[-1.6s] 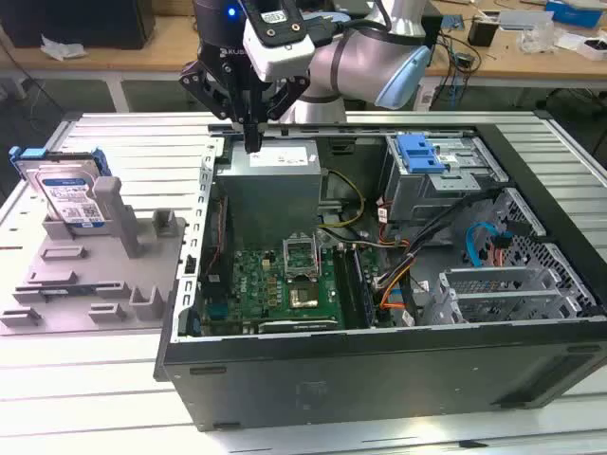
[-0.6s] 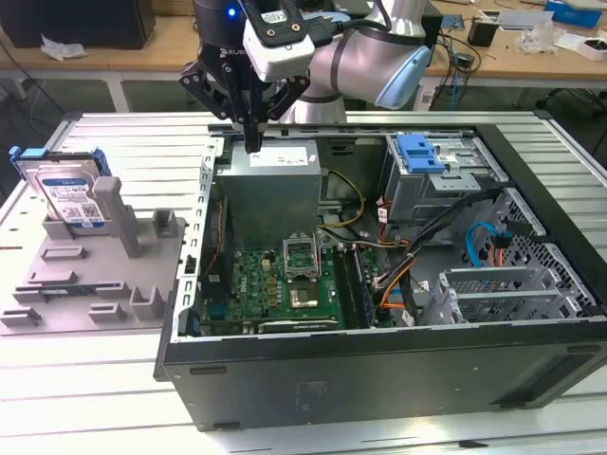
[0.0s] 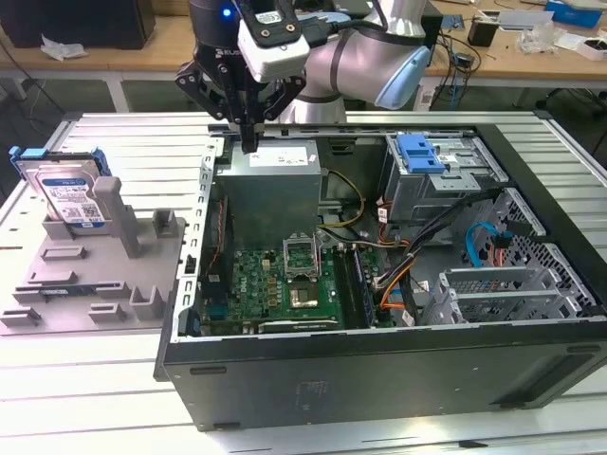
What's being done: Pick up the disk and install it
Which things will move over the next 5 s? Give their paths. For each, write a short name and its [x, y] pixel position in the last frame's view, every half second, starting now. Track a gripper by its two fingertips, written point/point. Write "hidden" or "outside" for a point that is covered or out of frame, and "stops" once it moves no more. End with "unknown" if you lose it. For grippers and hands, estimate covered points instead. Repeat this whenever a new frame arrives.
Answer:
gripper: [252, 150]/[252, 150] [229, 150]/[228, 150] [208, 150]/[208, 150] [192, 149]/[191, 149] [169, 146]/[168, 146] [154, 141]/[153, 141] [125, 137]/[124, 137] [109, 132]/[108, 132] [93, 125]/[92, 125] [79, 123]/[78, 123] [62, 122]/[61, 122]

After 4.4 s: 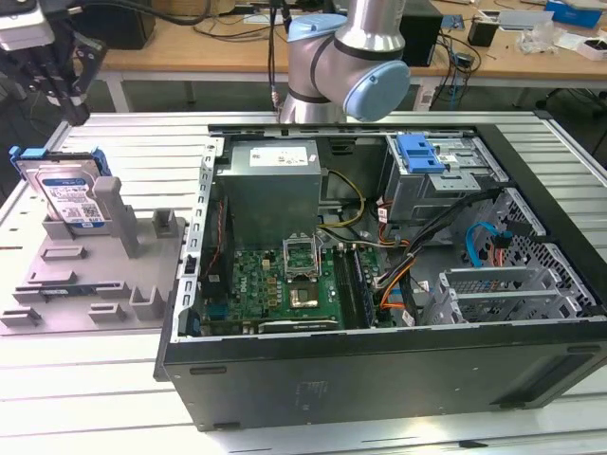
gripper: [82, 123]/[81, 123] [64, 122]/[64, 122] [51, 122]/[50, 122] [49, 121]/[48, 121] [46, 121]/[46, 121] [46, 121]/[45, 121] [46, 121]/[45, 121] [44, 121]/[44, 121] [44, 121]/[43, 121] [51, 119]/[34, 122] [55, 118]/[27, 123]

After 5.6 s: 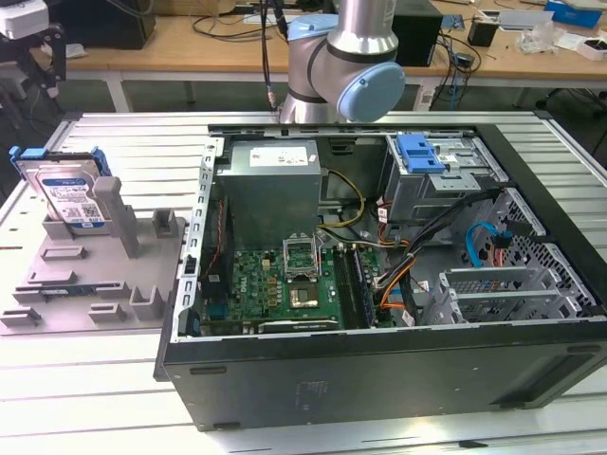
gripper: [57, 116]/[23, 123] [56, 115]/[22, 124] [55, 115]/[22, 125] [53, 115]/[22, 127] [52, 115]/[22, 128] [51, 115]/[23, 129] [49, 116]/[24, 131] [47, 117]/[24, 132] [43, 119]/[24, 135] stops

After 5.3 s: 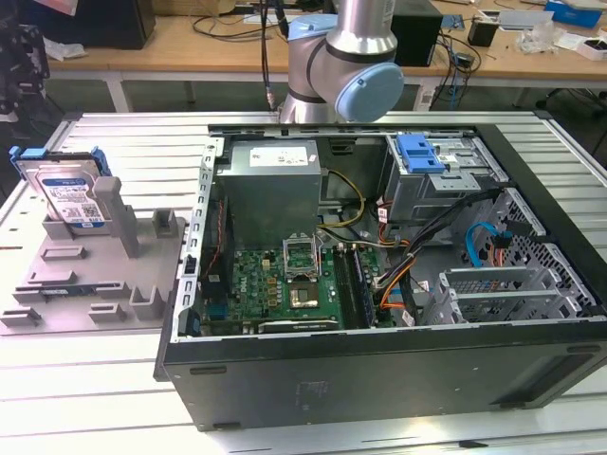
gripper: [46, 122]/[29, 138] [45, 122]/[28, 138] [44, 120]/[28, 136] [38, 122]/[23, 138] [35, 127]/[20, 143] [38, 132]/[24, 148] [37, 134]/[23, 150] [39, 137]/[25, 153] [42, 140]/[29, 156] [46, 143]/[33, 159] [46, 145]/[33, 161]

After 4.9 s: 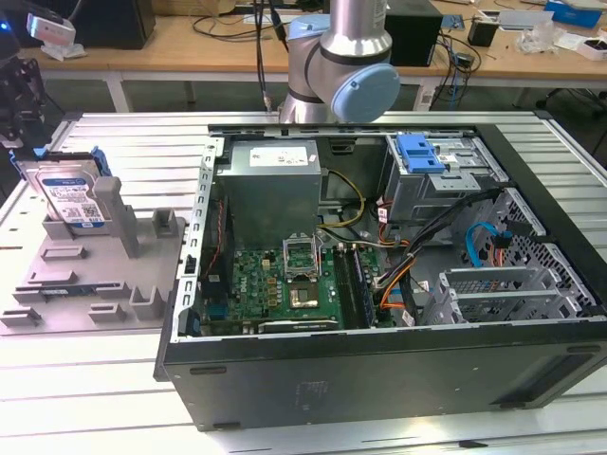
gripper: [46, 145]/[33, 161] [45, 147]/[32, 163] [46, 148]/[33, 164] [46, 149]/[33, 165] [46, 153]/[33, 169] [47, 154]/[34, 170] [49, 158]/[36, 174] [50, 160]/[38, 176] [52, 162]/[39, 178] [52, 164]/[41, 180] [52, 167]/[43, 180]

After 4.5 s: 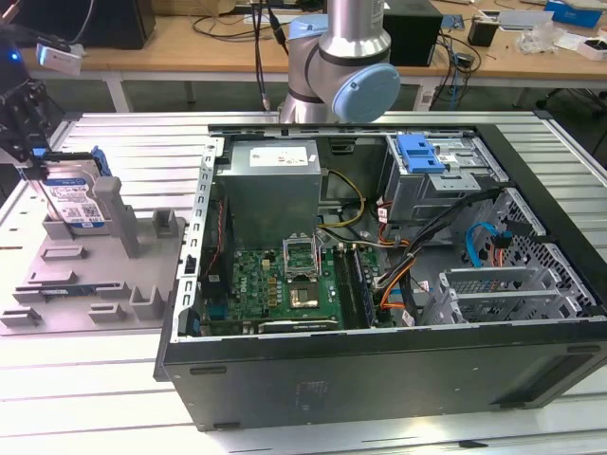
hard disk in blue caddy: [68, 191] [68, 191] [68, 191] [68, 191] [68, 191] [68, 191] [68, 191] [68, 191] [67, 190] [66, 186] [62, 179]
gripper: [52, 164]/[41, 180] [52, 167]/[43, 180] [53, 169]/[44, 181] [54, 169]/[45, 182] [54, 170]/[45, 183] [54, 170]/[45, 182] [54, 171]/[45, 182] [54, 171]/[45, 182] [53, 170]/[45, 181] [50, 165]/[42, 176] [45, 156]/[37, 168]

